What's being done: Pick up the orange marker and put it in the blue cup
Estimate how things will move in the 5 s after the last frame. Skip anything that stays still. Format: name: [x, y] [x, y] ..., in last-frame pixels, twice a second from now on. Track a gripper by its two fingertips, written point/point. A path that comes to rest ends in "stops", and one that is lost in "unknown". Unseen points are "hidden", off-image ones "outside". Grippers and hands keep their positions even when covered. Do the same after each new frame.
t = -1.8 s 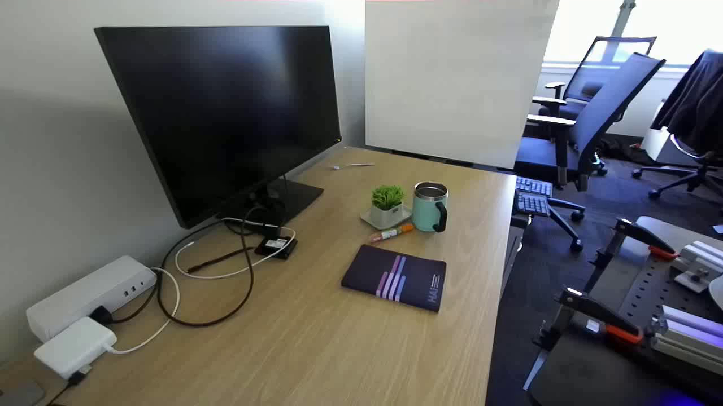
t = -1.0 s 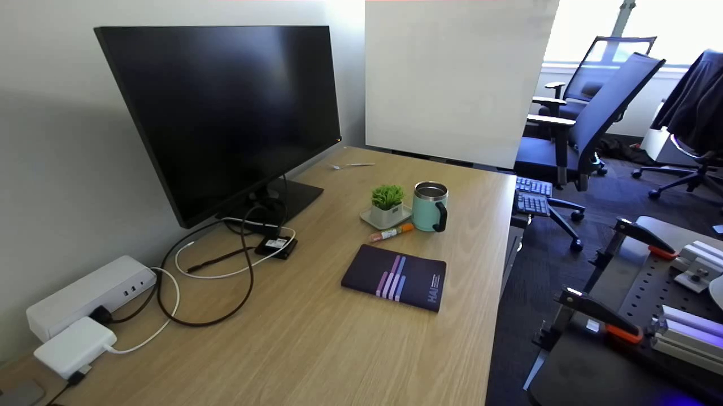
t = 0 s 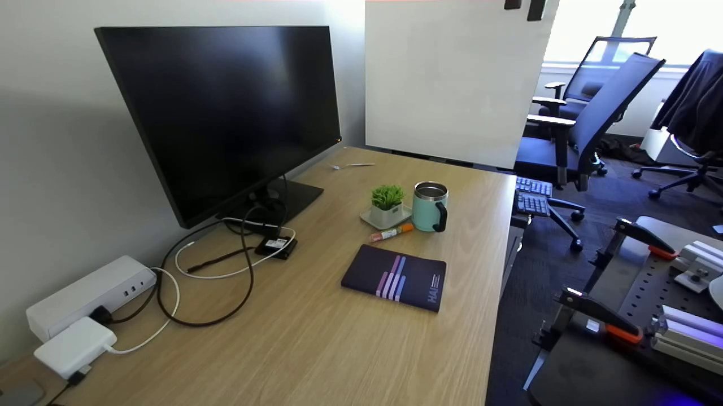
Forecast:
gripper: [532, 19]/[513, 9] [489, 63]/[476, 63] [455, 114]/[449, 123] [427, 139]/[428, 152] [402, 159]/[405, 176] [401, 160]/[404, 177] [397, 170]/[402, 188] [385, 195]/[396, 216] [384, 207]/[400, 230] [385, 210]/[402, 231] [371, 219]/[389, 240]

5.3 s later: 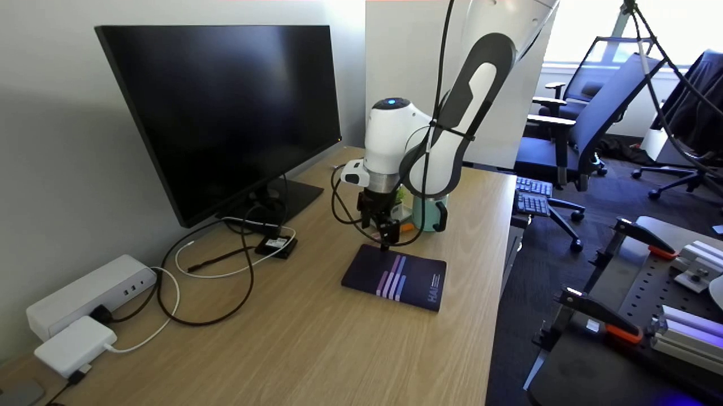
orange marker: [391, 232] [391, 232] [391, 232] [391, 232] [392, 231] [395, 224] [399, 205] [401, 184] [410, 165] [425, 152] [444, 147]
gripper: [365, 228]/[384, 249] [365, 229]/[385, 248] [366, 222]/[386, 242] [369, 232]/[384, 246] [372, 237]/[377, 242] [377, 229]/[381, 233] [375, 210]/[377, 214] [377, 185]/[377, 189] [386, 162]/[385, 167] [405, 148]/[401, 153] [426, 140]/[421, 145]

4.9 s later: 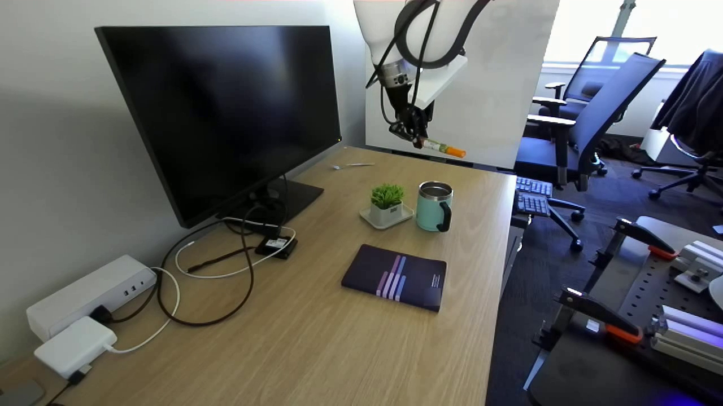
orange marker: [442, 148] [463, 142] [467, 142] [470, 141] [469, 157] [462, 166] [455, 166] [448, 163] [442, 169] [438, 179] [436, 188]
gripper: [423, 140]/[418, 146] [446, 131]/[440, 137] [455, 123]/[449, 129] [456, 122]/[449, 128] [454, 132]/[448, 138] [448, 145]/[442, 150] [438, 138]/[432, 143] [431, 139]/[425, 144] [425, 143]/[418, 148] [419, 151]/[413, 156] [418, 159]/[411, 163]

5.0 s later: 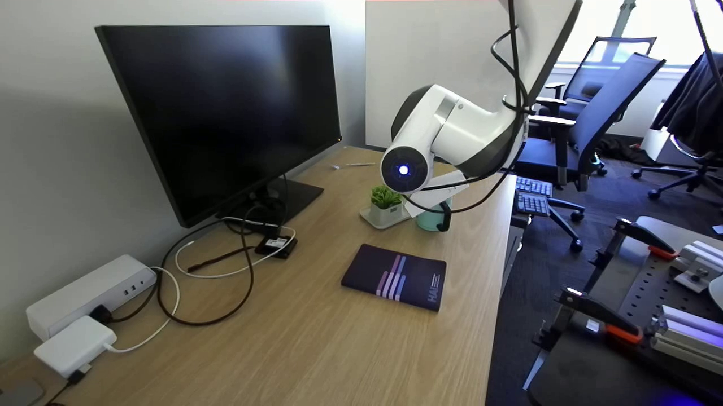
gripper: [418, 159]/[411, 163] [420, 168]/[414, 172] [421, 170]/[415, 174] [427, 167]/[410, 178] [427, 161]/[400, 179] [421, 151]/[394, 170] [425, 146]/[398, 166] [416, 158]/[394, 176] [421, 177]/[406, 192] [430, 157]/[420, 167] [439, 142]/[431, 154]

